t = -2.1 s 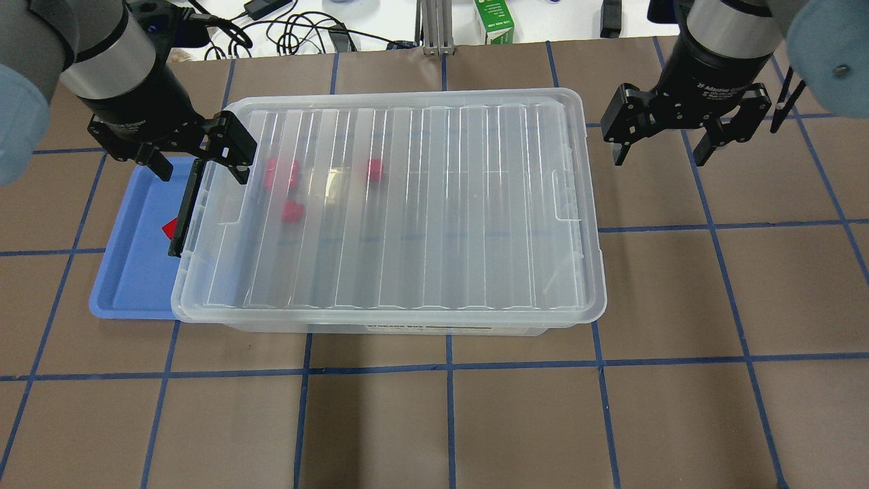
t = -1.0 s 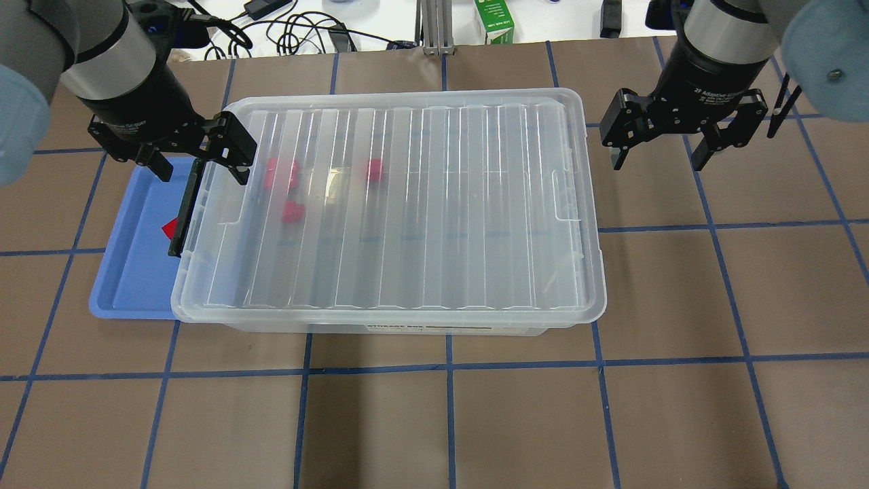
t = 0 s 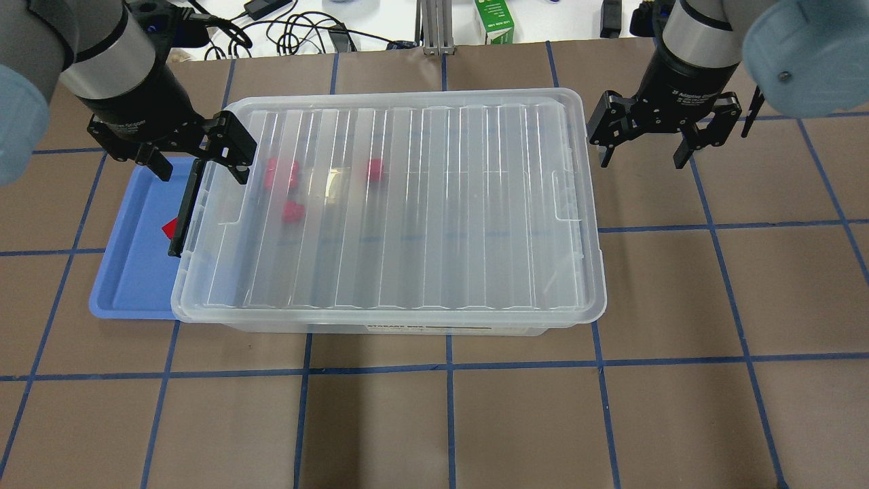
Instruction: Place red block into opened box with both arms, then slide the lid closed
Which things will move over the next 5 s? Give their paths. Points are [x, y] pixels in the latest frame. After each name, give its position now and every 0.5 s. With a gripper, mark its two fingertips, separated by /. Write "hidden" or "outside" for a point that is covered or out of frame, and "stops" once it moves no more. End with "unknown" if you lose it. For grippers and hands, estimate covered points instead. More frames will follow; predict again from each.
clear plastic lid: [394, 208] [394, 208] [394, 208] [394, 208] [394, 208] [394, 208] [399, 207] [414, 205] [453, 202] [477, 202] [505, 203]
robot's right gripper: [610, 165]/[679, 167] [599, 171]/[664, 173] [593, 179]/[655, 180] [588, 183]/[649, 184] [583, 184]/[642, 185] [581, 186]/[639, 187] [585, 186]/[643, 186] [600, 181]/[658, 177] [638, 171]/[696, 167] [662, 169]/[721, 164] [690, 168]/[748, 162]

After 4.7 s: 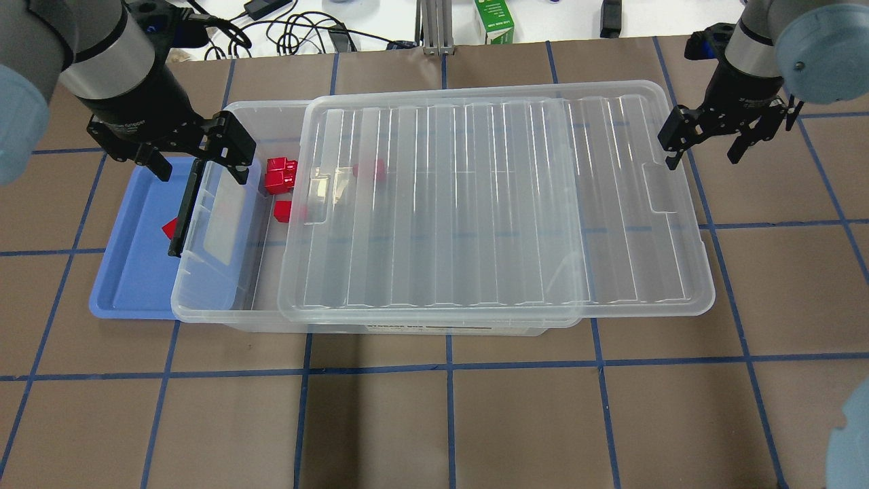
clear plastic lid: [493, 202] [513, 204] stops
robot's left gripper: [172, 176]/[243, 178] [172, 176]/[243, 178] [172, 176]/[242, 179] [151, 168]/[218, 178] [70, 174]/[125, 188] [56, 187]/[97, 203] [94, 194]/[124, 216] [124, 202]/[150, 225] [155, 207]/[178, 229] [164, 216]/[186, 237] [173, 223]/[184, 233]
robot's right gripper: [677, 168]/[735, 163] [698, 170]/[756, 162] [703, 171]/[760, 161] [703, 162]/[761, 152] [705, 142]/[768, 133] [704, 144]/[773, 140] [672, 155]/[745, 150] [671, 164]/[744, 158] [685, 162]/[761, 154] stops

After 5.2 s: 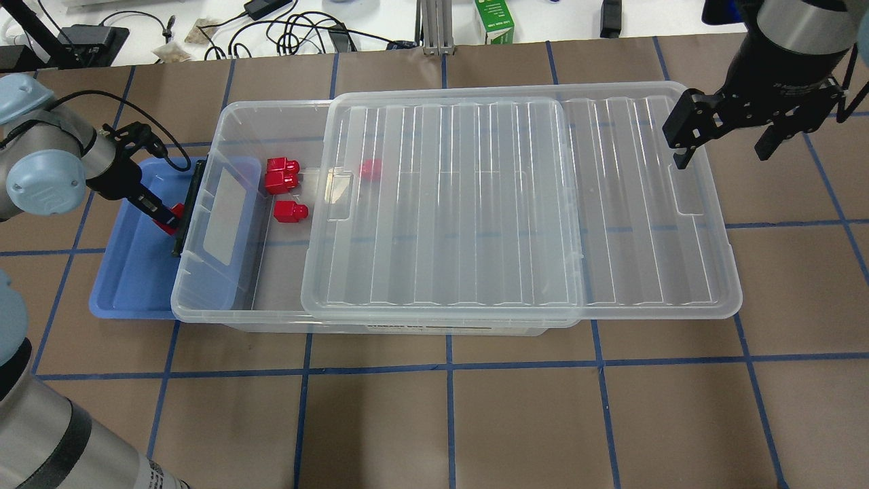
red block: [171, 219] [140, 184] [143, 151] [218, 190] [259, 218] [271, 231] [280, 239] [289, 245] [298, 251] stops
robot's left gripper: [170, 219]/[179, 227] [131, 183]/[142, 191] [142, 152]/[159, 158] [221, 192]/[240, 194] [254, 219]/[273, 220] [267, 235]/[285, 236] [273, 239]/[291, 240] [276, 241]/[294, 242] [270, 240]/[299, 242] [255, 219]/[294, 221] [227, 179]/[279, 180]

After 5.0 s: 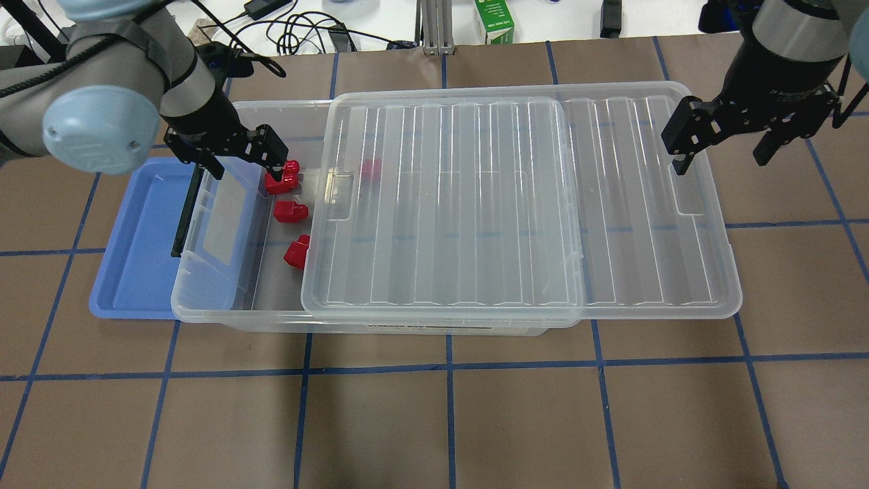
clear plastic lid: [517, 204] [517, 204] [517, 204] [517, 204] [517, 204] [514, 204] [500, 203] [463, 203] [436, 205] [414, 207] [398, 208]
robot's left gripper: [226, 177]/[279, 178] [208, 142]/[273, 144] [196, 144]/[265, 148] [180, 140]/[250, 141] [165, 140]/[238, 140] stops
robot's right gripper: [685, 172]/[761, 164] [688, 170]/[764, 162] [722, 161]/[794, 155] [751, 176]/[816, 171] [740, 195]/[801, 191] [725, 203]/[784, 200] [707, 200]/[764, 199] [663, 195]/[719, 193] [633, 196]/[689, 195] [607, 202]/[663, 201] [600, 202]/[656, 200]

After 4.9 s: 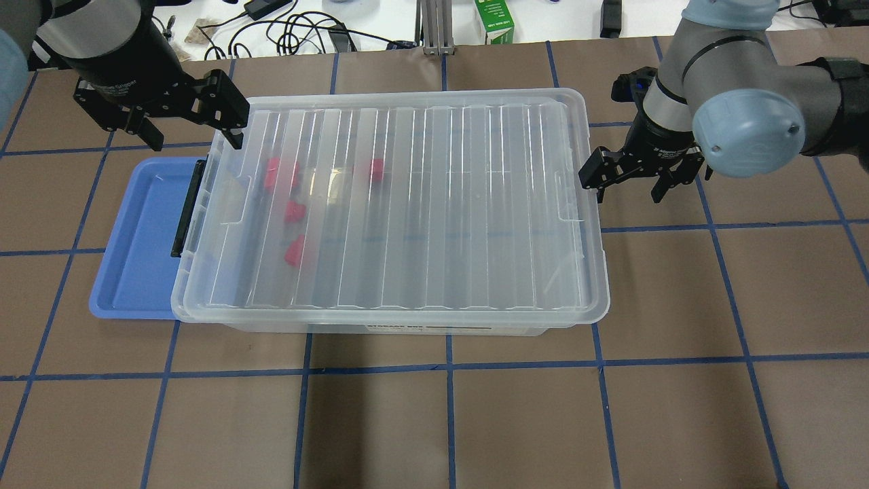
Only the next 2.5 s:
robot's right gripper: [601, 204]/[657, 201] [610, 180]/[669, 176] [635, 172]/[706, 171] [618, 186]/[694, 188] stops

